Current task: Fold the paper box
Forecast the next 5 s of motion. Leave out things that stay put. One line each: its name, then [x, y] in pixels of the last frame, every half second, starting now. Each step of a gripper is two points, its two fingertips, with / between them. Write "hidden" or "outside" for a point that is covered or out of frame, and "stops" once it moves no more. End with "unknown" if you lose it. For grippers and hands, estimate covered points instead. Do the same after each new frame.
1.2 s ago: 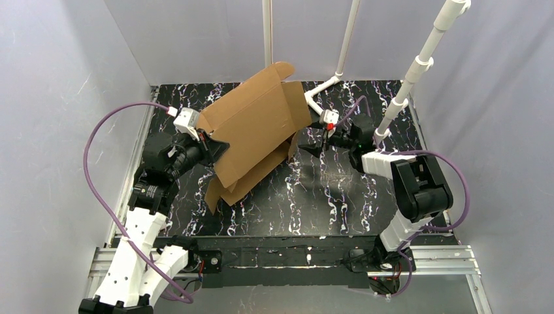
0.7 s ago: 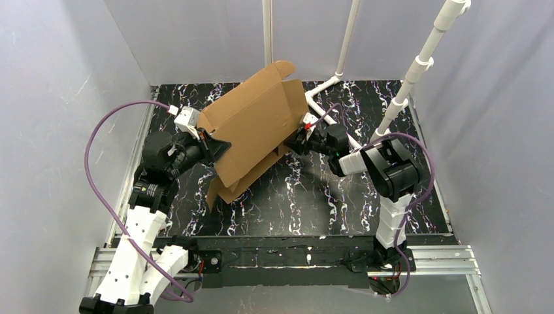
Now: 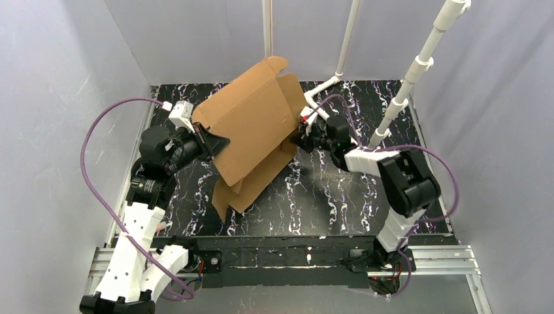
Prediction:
brown cardboard box: [249, 135] [267, 165] [272, 173] [276, 178] [279, 181] [280, 182] [280, 182] [279, 182] [280, 169] [283, 150] [285, 130]
robot's left gripper: [228, 138]/[229, 138] [224, 155]/[234, 153] [228, 168]/[238, 165] [226, 172]/[238, 168] [210, 152]/[232, 145] [212, 198]/[226, 190] [231, 211]/[241, 194] [239, 184]/[240, 181] [239, 174]/[240, 174] [243, 141]/[244, 141] [207, 130]/[233, 130]
robot's right gripper: [291, 138]/[291, 138] [317, 158]/[317, 158] [322, 180]/[325, 174] [323, 180]/[323, 180] [326, 164]/[330, 161] [326, 162]/[341, 146] [337, 207]/[328, 184] [334, 222]/[318, 205] [321, 218]/[321, 218] [305, 197]/[305, 197] [301, 187]/[300, 181]

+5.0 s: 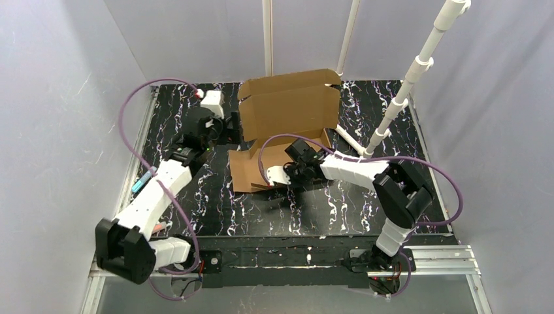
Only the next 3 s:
brown cardboard box: [285, 130] [285, 130] [285, 131] [291, 133] [300, 134] stops
robot's left gripper: [216, 127]/[241, 128] [199, 179]/[224, 174] [225, 194]/[237, 185] [241, 180]/[242, 179] [259, 169]/[260, 169] [269, 174]/[276, 170] [255, 181]/[268, 176]
robot's right gripper: [298, 183]/[298, 181] [305, 194]/[302, 172] [304, 197]/[303, 181] [301, 194]/[301, 191] stops

